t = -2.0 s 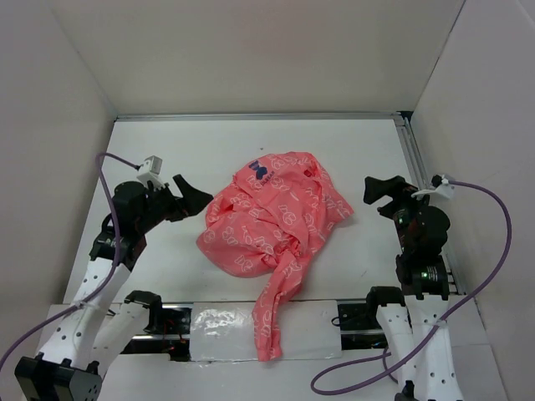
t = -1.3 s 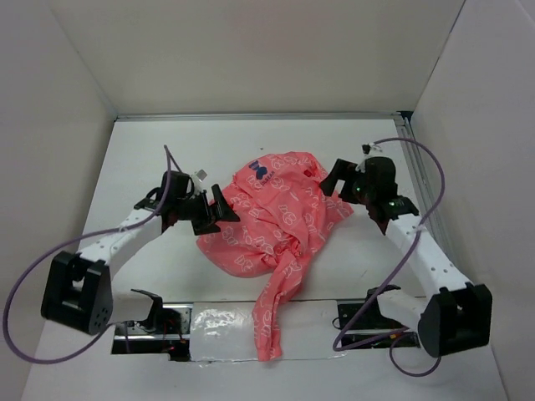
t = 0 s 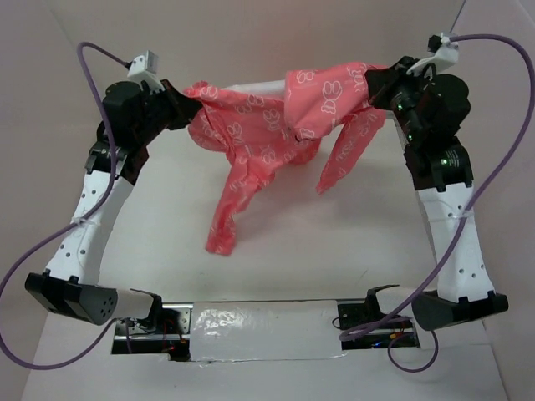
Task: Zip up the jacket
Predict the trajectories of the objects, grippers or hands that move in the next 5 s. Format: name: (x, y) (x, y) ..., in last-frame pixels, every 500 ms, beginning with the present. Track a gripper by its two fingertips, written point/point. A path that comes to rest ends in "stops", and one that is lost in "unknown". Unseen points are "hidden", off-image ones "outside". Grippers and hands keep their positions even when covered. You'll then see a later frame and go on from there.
pink patterned hooded jacket: (286, 130) (278, 174) (275, 182) (272, 180) (271, 180) (268, 180) (283, 198) (283, 209) (284, 206) (291, 187) (293, 177)
robot's left gripper: (201, 103)/(201, 103) (211, 216)/(218, 213) (207, 228)/(230, 216) (186, 219)/(207, 201) (204, 215)/(204, 215) (205, 182)/(205, 182) (270, 253)/(270, 253) (261, 264)/(278, 277) (250, 249)/(272, 253) (255, 202)/(275, 198) (244, 194)/(265, 190)
robot's right gripper: (368, 73)/(368, 73) (343, 191)/(362, 201) (304, 192)/(330, 196) (272, 214)/(298, 215) (293, 221)/(293, 221) (338, 193)/(338, 193) (327, 214)/(327, 214) (323, 224)/(325, 224) (316, 237)/(330, 240) (322, 228)/(322, 228) (307, 245)/(308, 245)

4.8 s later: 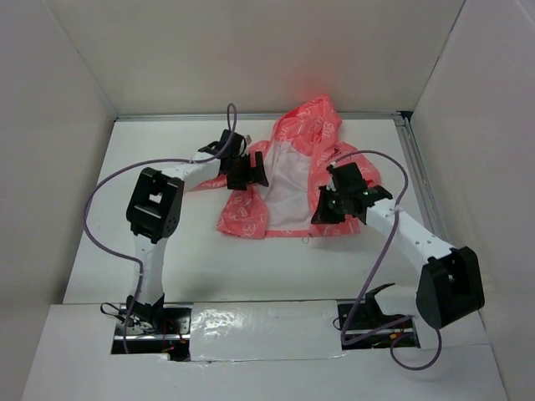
pink patterned hooded jacket: (294, 175) (290, 183) stops
robot's left gripper: (246, 189)/(267, 185) (238, 194)/(260, 191) (232, 209)/(253, 211) (234, 197)/(257, 198) (226, 237)/(248, 238) (224, 241)/(247, 241) (223, 245)/(246, 244) (223, 234)/(248, 235) (235, 235)/(259, 240) (235, 233)/(259, 237) (231, 227)/(256, 230)
robot's right gripper: (313, 222)/(313, 222) (293, 245)/(312, 244) (293, 235)/(318, 234) (288, 214)/(316, 216) (286, 254)/(311, 252) (287, 260)/(307, 258) (302, 258)/(303, 258) (303, 255)/(303, 255) stops

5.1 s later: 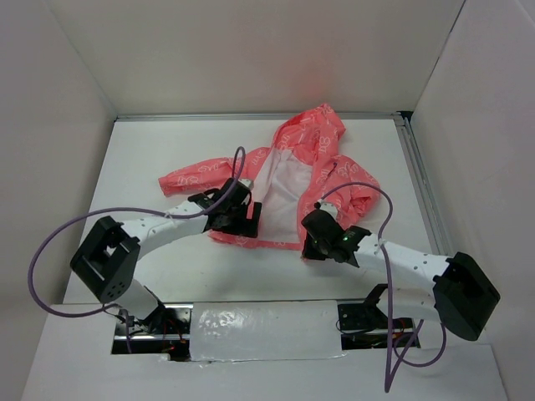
robot's left gripper: (231, 230)/(256, 234) (233, 232)/(258, 238) (239, 233)/(248, 235) (235, 232)/(241, 233) (234, 237)/(234, 237) (259, 225)/(259, 225) (270, 200)/(270, 200) (274, 202)/(274, 202) (276, 206)/(276, 206) stops
robot's right gripper: (305, 252)/(305, 252) (305, 254)/(305, 254) (307, 254)/(307, 254) (315, 248)/(315, 248) (315, 245)/(315, 245) (292, 235)/(292, 235) (286, 219)/(286, 219) (283, 214)/(283, 214) (283, 213)/(283, 213) stops

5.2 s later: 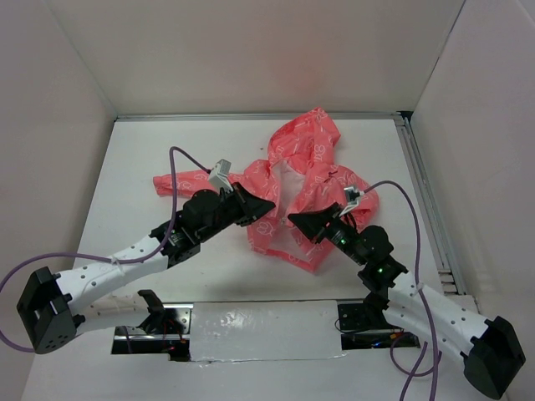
robot's left gripper: (274, 203)/(274, 203) (277, 202)/(277, 202) (280, 202)/(280, 202) (280, 202)/(280, 202) (281, 204)/(281, 204) (281, 206)/(281, 206) (279, 216)/(279, 216) (277, 203)/(277, 203) stops

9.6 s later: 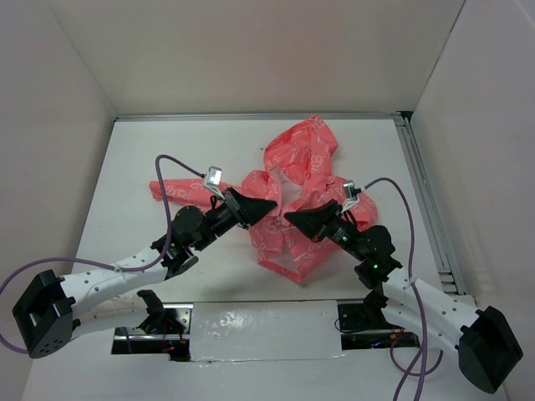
robot's left gripper: (276, 201)/(276, 201) (275, 201)/(275, 201) (275, 203)/(275, 203) (275, 206)/(275, 206) (275, 207)/(275, 207) (275, 207)/(275, 207) (270, 208)/(275, 209) (270, 213)/(279, 215) (270, 212)/(274, 213) (271, 215)/(271, 215) (271, 221)/(272, 221)

